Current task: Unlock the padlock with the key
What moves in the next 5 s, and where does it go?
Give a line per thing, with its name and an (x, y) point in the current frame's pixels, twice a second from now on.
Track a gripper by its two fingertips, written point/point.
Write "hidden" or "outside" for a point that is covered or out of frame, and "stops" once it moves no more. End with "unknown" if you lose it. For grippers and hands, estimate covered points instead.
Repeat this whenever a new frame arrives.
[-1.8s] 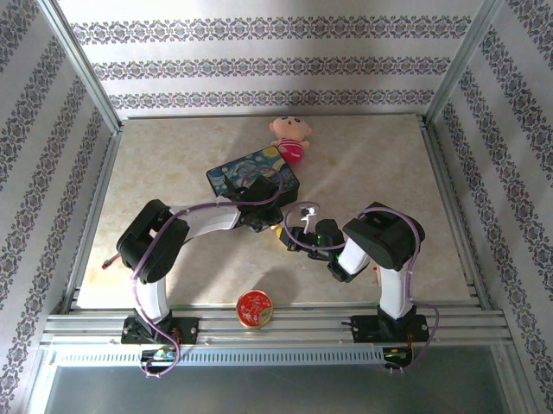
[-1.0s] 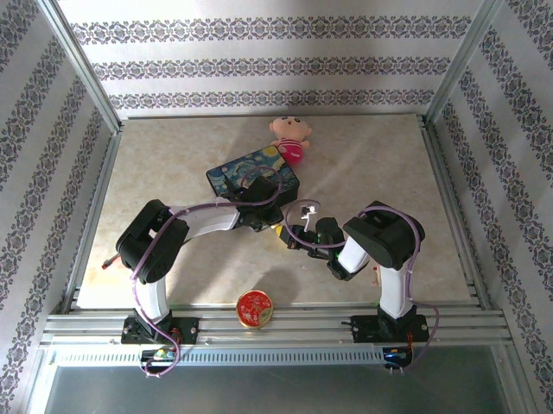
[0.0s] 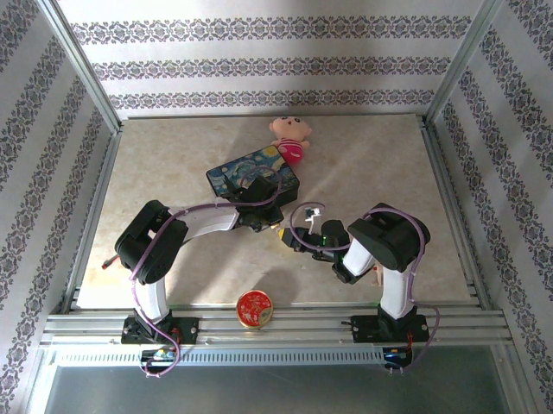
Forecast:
robot's right gripper: (280, 231)/(284, 231) (277, 228)/(279, 228) (277, 228)/(279, 229) (279, 229)/(279, 229) (277, 228)/(279, 228) (277, 229)/(281, 230) (277, 228)/(277, 228) (274, 227)/(274, 227) stops

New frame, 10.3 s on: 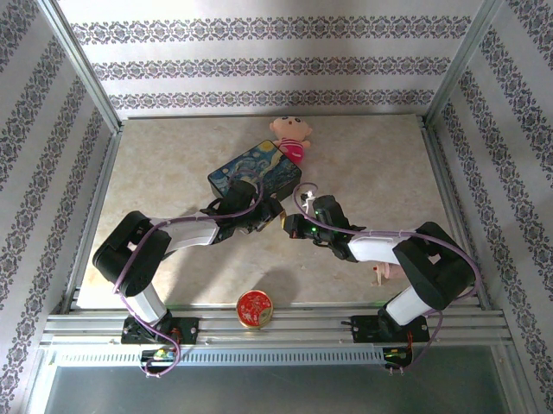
robot's left gripper: (273, 218)/(282, 210) (263, 220)/(283, 205) (249, 208)/(271, 195) (245, 210)/(268, 197) (243, 209)/(266, 196) (242, 208)/(265, 195) (242, 208)/(265, 195) (241, 208)/(263, 194) (233, 209)/(258, 197) (220, 208)/(248, 198) (219, 211)/(247, 201)

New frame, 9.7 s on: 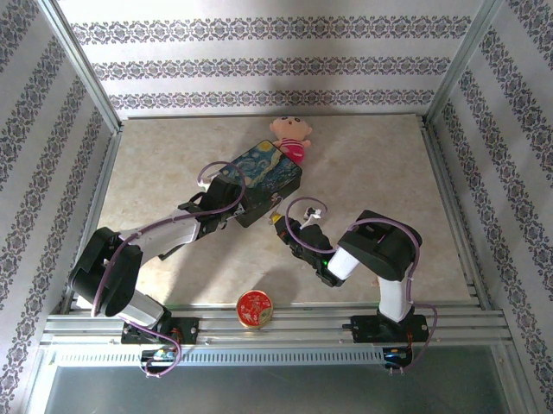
brass padlock with key: (276, 212) (276, 211) (277, 209) (279, 204) (282, 199) (284, 202) (283, 199) (289, 204) (301, 214) (308, 204) hidden
robot's left gripper: (227, 206)/(240, 200) (227, 206)/(240, 200) (228, 206)/(239, 201) (231, 205)/(238, 201) (231, 205)/(238, 201) (232, 205)/(238, 201) (232, 205)/(238, 202) (231, 205)/(238, 201) (215, 203)/(221, 199) (198, 213)/(217, 201) (192, 210)/(216, 193)
robot's right gripper: (278, 218)/(278, 218) (279, 217)/(279, 217) (279, 215)/(279, 215) (279, 210)/(279, 210) (281, 204)/(281, 204) (286, 208)/(286, 208) (283, 204)/(283, 204) (288, 209)/(288, 209) (300, 219)/(300, 219) (310, 211)/(310, 211) (343, 223)/(343, 223)

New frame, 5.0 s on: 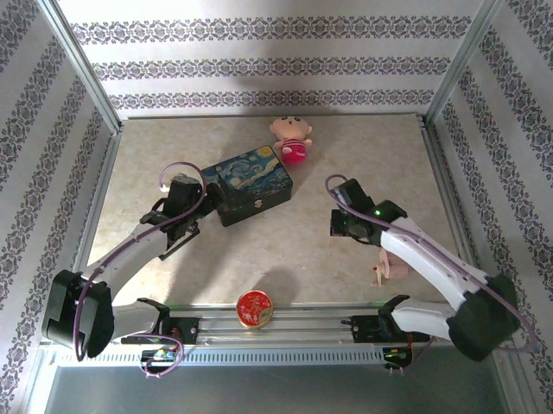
Starry Night painted box: (247, 185) (247, 185) (247, 185) (247, 185) (247, 185) (247, 185) (247, 185) (247, 185) (249, 185) (255, 190) (260, 197)
brass padlock with key: hidden (333, 220) (335, 213) (333, 212) (321, 213) stops
robot's left gripper: (192, 210)/(216, 193) (192, 214)/(216, 197) (192, 215)/(215, 198) (194, 216)/(217, 199) (196, 215)/(218, 198) (195, 214)/(218, 197) (197, 212)/(218, 196) (200, 204)/(219, 191) (210, 197)/(225, 189) (217, 192)/(226, 187) (222, 199)/(230, 193)
robot's right gripper: (343, 223)/(343, 223) (333, 223)/(333, 223) (337, 213)/(337, 213) (335, 217)/(335, 217) (323, 216)/(323, 216) (325, 219)/(333, 220) (323, 199)/(336, 201) (286, 174)/(299, 175) (279, 176)/(287, 177) (288, 193)/(296, 194) (293, 206)/(302, 207)

